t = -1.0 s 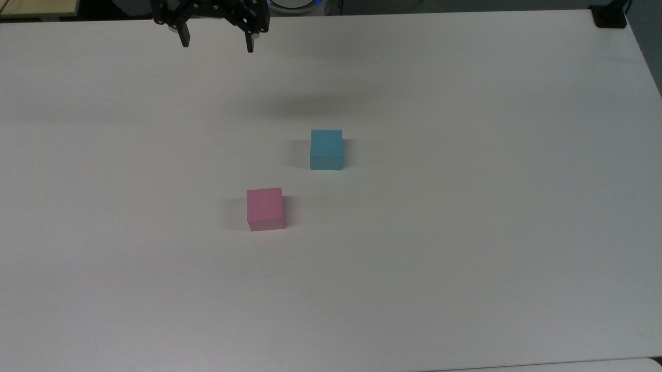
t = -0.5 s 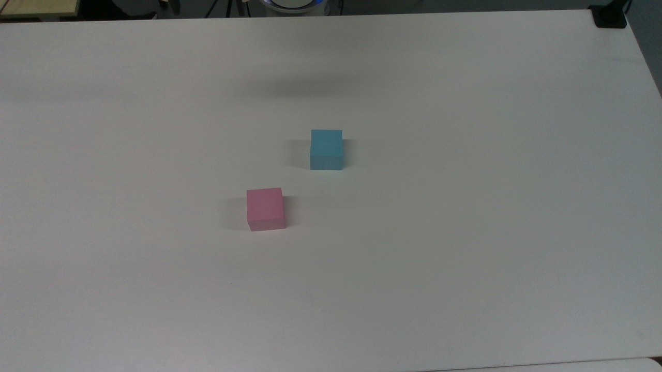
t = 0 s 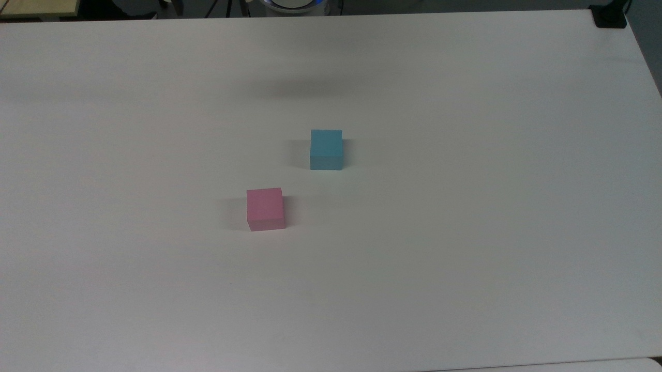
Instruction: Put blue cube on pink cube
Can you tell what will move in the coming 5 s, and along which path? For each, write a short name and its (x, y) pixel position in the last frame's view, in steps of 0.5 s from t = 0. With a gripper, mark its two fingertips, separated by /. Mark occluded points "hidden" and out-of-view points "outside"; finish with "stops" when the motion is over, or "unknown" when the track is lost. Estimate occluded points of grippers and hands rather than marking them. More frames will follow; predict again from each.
blue cube: (327, 150) (327, 150) (327, 150) (327, 150) (327, 150) (327, 150) (328, 147) (309, 112) (279, 101) (264, 143) (260, 171)
gripper: (183, 19)/(242, 17) (235, 42)/(293, 36) (317, 91)/(368, 85) (315, 141)/(359, 139) (314, 145)/(358, 144) (315, 148)/(356, 147) (319, 152)/(347, 151) (293, 108)/(325, 108) (265, 88)/(300, 88) (246, 134)/(280, 135) (247, 175)/(280, 177)

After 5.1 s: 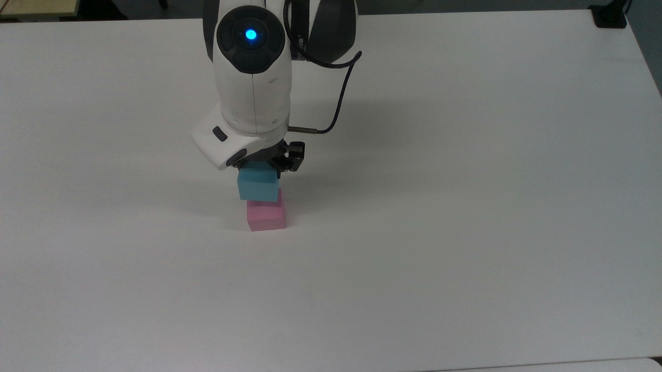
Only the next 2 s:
blue cube: (260, 177) (262, 189) stops
gripper: (248, 176)/(280, 178) (250, 188)/(282, 191) (250, 190)/(283, 195) (243, 193)/(291, 201) (229, 140)/(283, 147)

